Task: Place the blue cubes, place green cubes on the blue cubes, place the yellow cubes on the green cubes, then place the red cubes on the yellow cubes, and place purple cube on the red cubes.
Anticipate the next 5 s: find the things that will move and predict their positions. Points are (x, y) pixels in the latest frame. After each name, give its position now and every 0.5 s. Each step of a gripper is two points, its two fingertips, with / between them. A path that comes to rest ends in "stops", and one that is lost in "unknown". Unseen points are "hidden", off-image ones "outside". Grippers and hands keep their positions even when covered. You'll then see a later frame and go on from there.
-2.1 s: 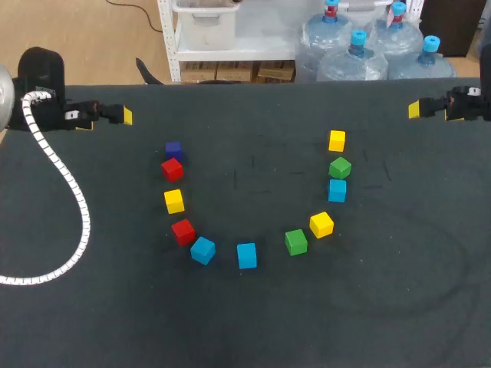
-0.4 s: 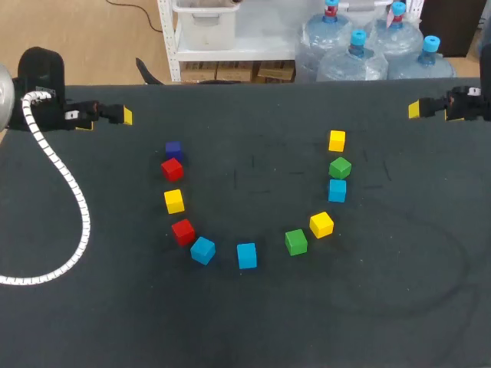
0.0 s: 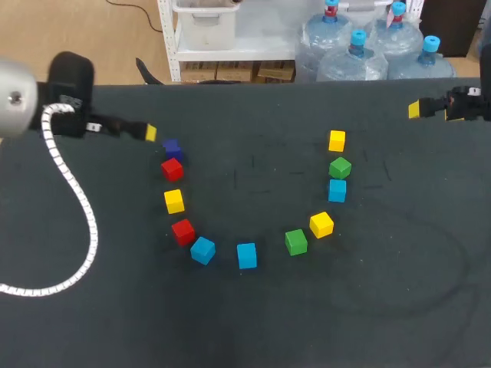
robot's left gripper: (117, 131)/(153, 137) (155, 151)/(181, 175) (157, 149)/(172, 174) (209, 182)/(213, 214) (223, 204)/(212, 234) (222, 203)/(218, 233) (212, 232)/(203, 268) (207, 226)/(197, 263) (206, 227)/(198, 263) (207, 222)/(198, 263) (202, 229)/(189, 268)

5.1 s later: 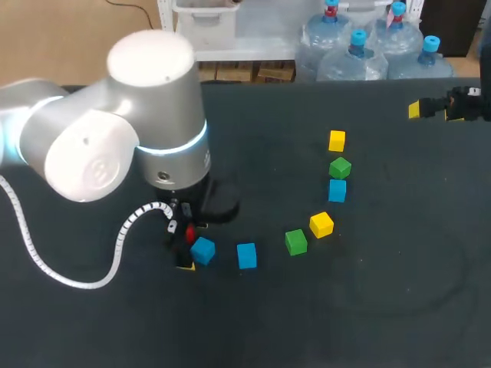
light blue cube: (203, 251) (203, 251) (206, 248) (210, 247) (215, 246) (217, 245) (217, 245) (217, 246) (220, 236) (226, 212) (234, 194)
robot's left gripper: (203, 226)/(190, 266) (204, 228)/(190, 266) (200, 239)/(194, 256) (204, 244)/(202, 252) (207, 227)/(206, 261) (209, 229)/(217, 267) (209, 229)/(222, 266) (211, 242)/(217, 260) (212, 244)/(216, 257) (223, 206)/(225, 219) (232, 188)/(233, 200)

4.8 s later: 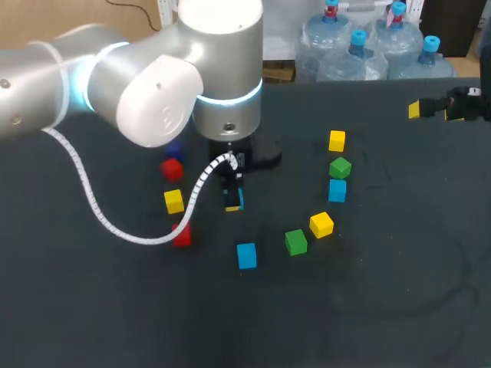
light blue cube: (233, 199) (236, 186) (245, 187) stops
robot's left gripper: (231, 194)/(232, 206) (234, 181)/(235, 193) (243, 183)/(243, 194) (244, 182)/(244, 193) (241, 175)/(242, 202) (222, 169)/(226, 202) (204, 193)/(211, 229) (200, 197)/(207, 234) (200, 197)/(206, 234) (200, 197)/(206, 234) (194, 180)/(200, 216)
robot's right gripper: (413, 114)/(447, 117) (413, 114)/(448, 117) (413, 114)/(448, 117) (413, 114)/(448, 117) (413, 114)/(448, 117) (413, 114)/(447, 117) (413, 114)/(448, 117) (400, 122)/(434, 119) (383, 158)/(406, 135) (363, 163)/(380, 138) (362, 160)/(377, 139)

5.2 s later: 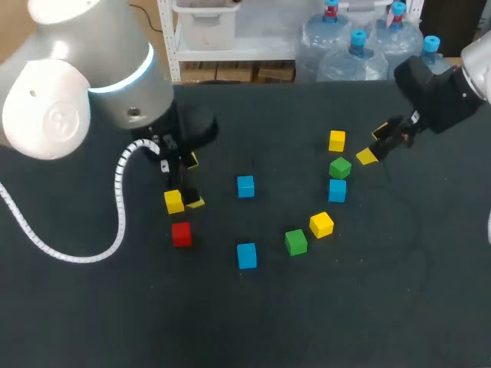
robot's left gripper: (194, 165)/(198, 202) (190, 160)/(190, 196) (187, 162)/(188, 198) (187, 162)/(188, 198) (187, 162)/(188, 198) (187, 162)/(188, 198) (187, 162)/(188, 197) (213, 193)/(221, 230) (220, 204)/(227, 243) (219, 211)/(225, 249) (230, 209)/(235, 245)
robot's right gripper: (362, 160)/(377, 139) (362, 160)/(377, 139) (362, 160)/(377, 139) (362, 160)/(377, 139) (364, 143)/(368, 115) (356, 151)/(342, 122) stops

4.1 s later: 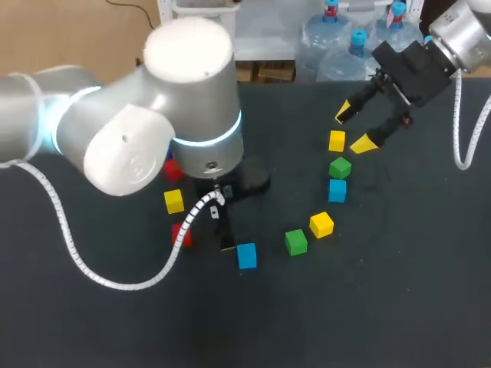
robot's left gripper: (221, 205)/(228, 245) (223, 210)/(228, 248) (227, 208)/(232, 244) (228, 200)/(226, 236) (229, 210)/(224, 245) (245, 217)/(241, 255) (242, 220)/(237, 260) (247, 219)/(240, 258) (244, 220)/(239, 259) (247, 222)/(241, 260) (248, 222)/(243, 260)

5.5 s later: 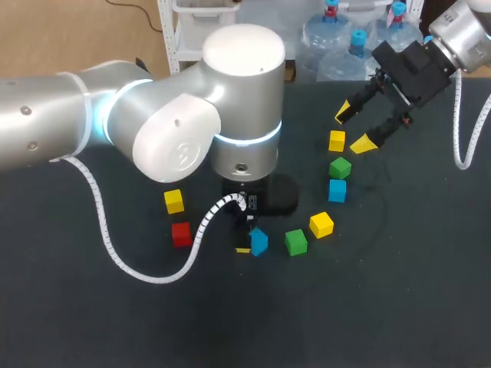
light blue cube: (257, 241) (257, 241) (257, 241) (257, 241) (257, 241) (257, 241) (257, 241) (256, 239) (251, 228) (244, 211) (241, 184)
robot's left gripper: (245, 235)/(244, 249) (238, 229)/(239, 256) (239, 212)/(252, 244) (245, 215)/(261, 248) (249, 212)/(269, 246) (242, 214)/(263, 248) (243, 215)/(263, 249) (243, 216)/(263, 249) (250, 228)/(256, 240) (241, 207)/(245, 219) (211, 170)/(214, 183)

